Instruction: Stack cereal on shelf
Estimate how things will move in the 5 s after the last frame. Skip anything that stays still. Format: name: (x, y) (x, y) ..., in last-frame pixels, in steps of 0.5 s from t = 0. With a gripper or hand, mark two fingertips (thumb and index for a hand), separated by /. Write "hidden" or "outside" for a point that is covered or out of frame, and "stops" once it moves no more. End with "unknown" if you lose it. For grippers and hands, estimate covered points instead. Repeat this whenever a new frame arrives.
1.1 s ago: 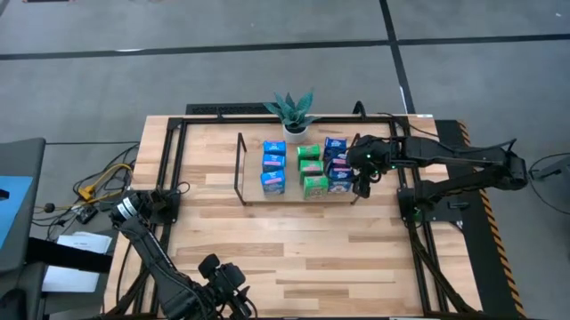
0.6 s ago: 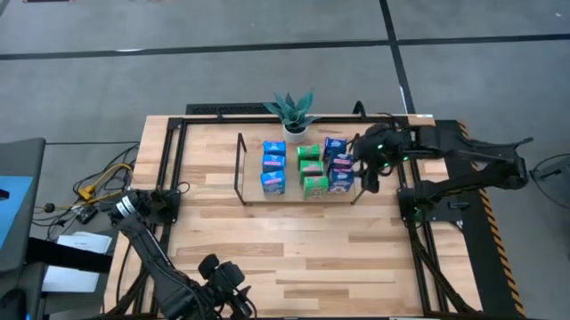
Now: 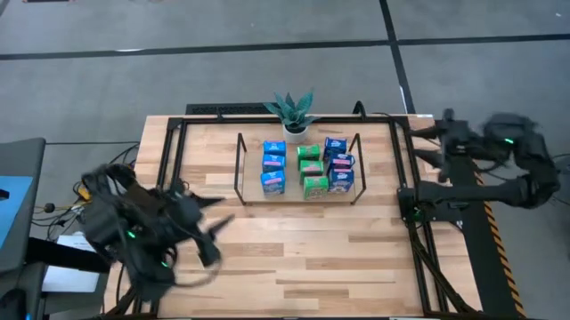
human hand: outside outside outside outside outside outside outside (2, 318)/(19, 301) (1, 315)/(19, 299) (1, 310)/(21, 296) (1, 306)/(21, 296)
robot's left gripper: (229, 202)/(237, 218) (205, 182)/(211, 190) (207, 192)/(209, 195) (207, 197)/(207, 204) (207, 203)/(206, 212) (206, 209)/(204, 218) stops
robot's right gripper: (400, 151)/(402, 135) (403, 168)/(404, 155) (389, 175)/(388, 164) (373, 184)/(368, 172) (364, 192)/(360, 179) (359, 196)/(357, 184) stops

